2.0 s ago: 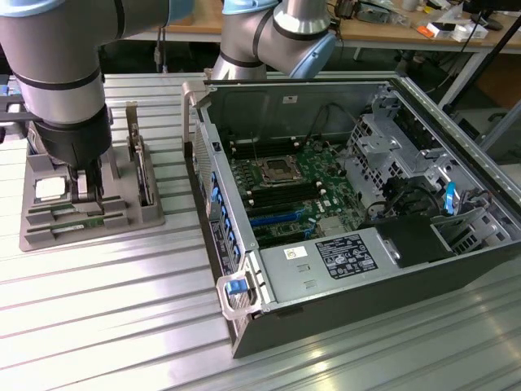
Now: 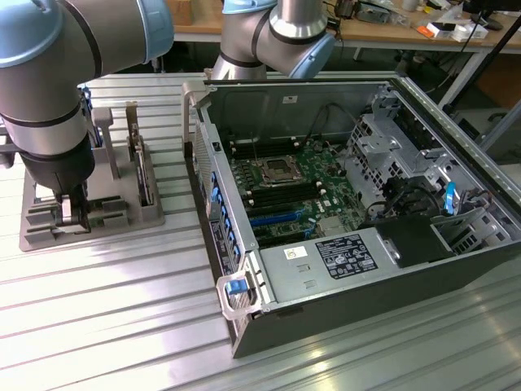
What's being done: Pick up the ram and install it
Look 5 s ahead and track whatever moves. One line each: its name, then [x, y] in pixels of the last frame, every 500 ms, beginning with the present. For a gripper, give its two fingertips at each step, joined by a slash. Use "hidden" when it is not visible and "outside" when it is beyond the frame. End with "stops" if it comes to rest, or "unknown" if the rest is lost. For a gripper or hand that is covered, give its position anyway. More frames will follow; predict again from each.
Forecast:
green RAM stick: [77, 224] [77, 224] [77, 224] [76, 224] [76, 223] [75, 222] [75, 221] [74, 219] [73, 217] [72, 214] [71, 212]
gripper: [83, 213]/[83, 230] [83, 215]/[83, 229] [83, 221]/[83, 222] [83, 221]/[83, 222] [83, 221]/[83, 222] [82, 219]/[82, 220] [82, 218]/[82, 219] [81, 216]/[81, 217] [80, 214]/[80, 215] [79, 211]/[79, 212] [77, 208]/[77, 209]

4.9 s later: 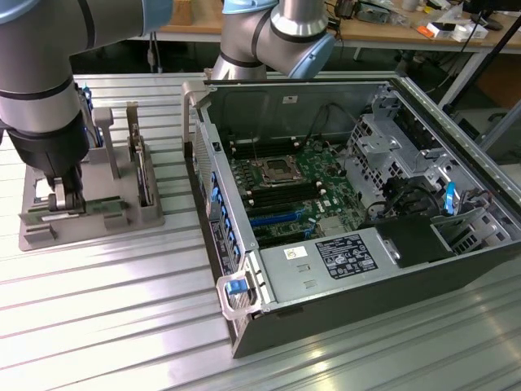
green RAM stick: [72, 213] [71, 211] [69, 209] [68, 206] [67, 204] [65, 201] [64, 198] [63, 194] [61, 191] [60, 187] [58, 183]
gripper: [78, 208]/[78, 210] [77, 206]/[77, 208] [76, 204]/[76, 205] [75, 201]/[75, 202] [73, 198]/[73, 199] [72, 195]/[72, 196] [71, 192]/[71, 194] [70, 189]/[70, 190] [69, 186]/[69, 187] [68, 182]/[68, 184] [66, 179]/[66, 180]

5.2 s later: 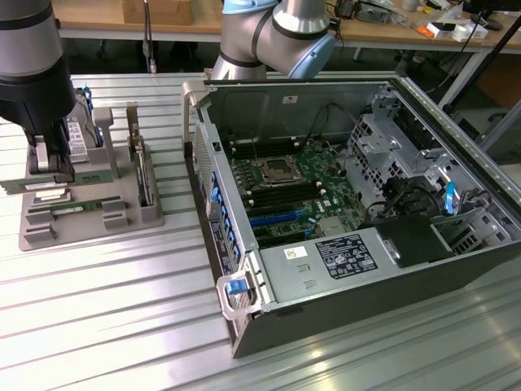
green RAM stick: [57, 182] [55, 178] [54, 175] [52, 171] [51, 168] [49, 164] [48, 161] [46, 157] [44, 151] [42, 146] [40, 141]
gripper: [66, 177]/[66, 178] [64, 174]/[64, 175] [63, 169]/[63, 170] [62, 167]/[62, 168] [61, 163]/[60, 165] [59, 159]/[59, 161] [58, 156]/[58, 158] [56, 151]/[56, 152] [54, 146]/[54, 147] [52, 141]/[52, 142] [50, 135]/[50, 137]

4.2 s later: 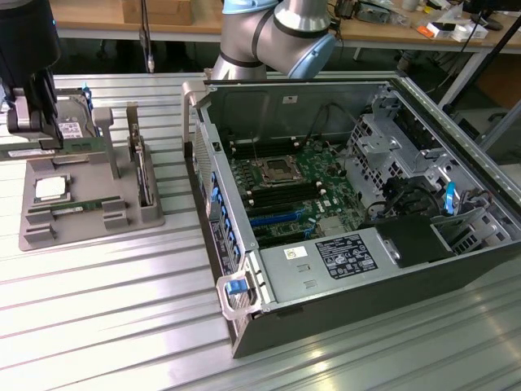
green RAM stick: [43, 149] [41, 144] [39, 139] [36, 134] [34, 129] [40, 127] [50, 126] [61, 126] [71, 125] [83, 124] [95, 124]
gripper: [53, 144]/[53, 145] [51, 138]/[51, 140] [49, 133]/[49, 135] [47, 128]/[47, 130] [45, 122]/[45, 124] [45, 122]/[45, 123] [58, 121]/[58, 122] [71, 120]/[72, 121] [83, 120]/[83, 121] [94, 119]/[94, 120] [104, 118]/[104, 120]

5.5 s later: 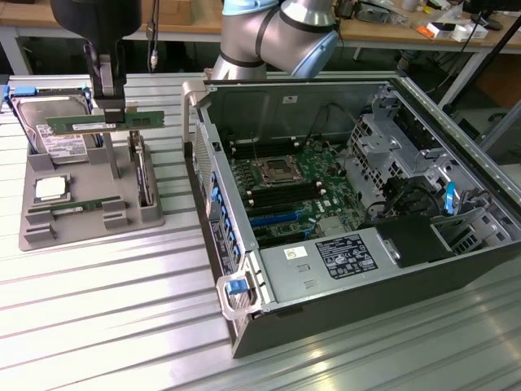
green RAM stick: [106, 123] [117, 122] [127, 121] [138, 121] [146, 121] [153, 120] [163, 119] [170, 119] [179, 119] [193, 118] [204, 117]
gripper: [115, 118]/[115, 119] [126, 117]/[126, 118] [136, 116]/[136, 118] [146, 116]/[146, 117] [156, 115]/[156, 117] [164, 115]/[164, 116] [171, 115]/[172, 116] [179, 114]/[179, 115] [186, 114]/[186, 115] [198, 113]/[198, 114] [212, 112]/[212, 113]

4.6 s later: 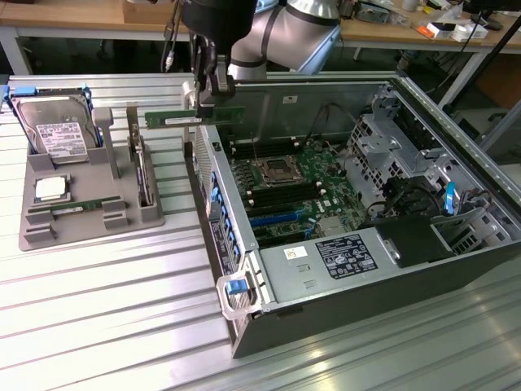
green RAM stick: [195, 117] [206, 117] [216, 116] [227, 115] [238, 115] [249, 114] [260, 114] [271, 113] [279, 113] [287, 112] [296, 112]
gripper: [201, 113]/[201, 114] [213, 112]/[214, 113] [223, 112]/[224, 113] [235, 111]/[235, 112] [245, 110]/[245, 112] [257, 110]/[258, 111] [265, 109]/[265, 110] [278, 109]/[279, 110] [287, 108]/[287, 109] [293, 108]/[294, 109] [304, 107]/[305, 108]

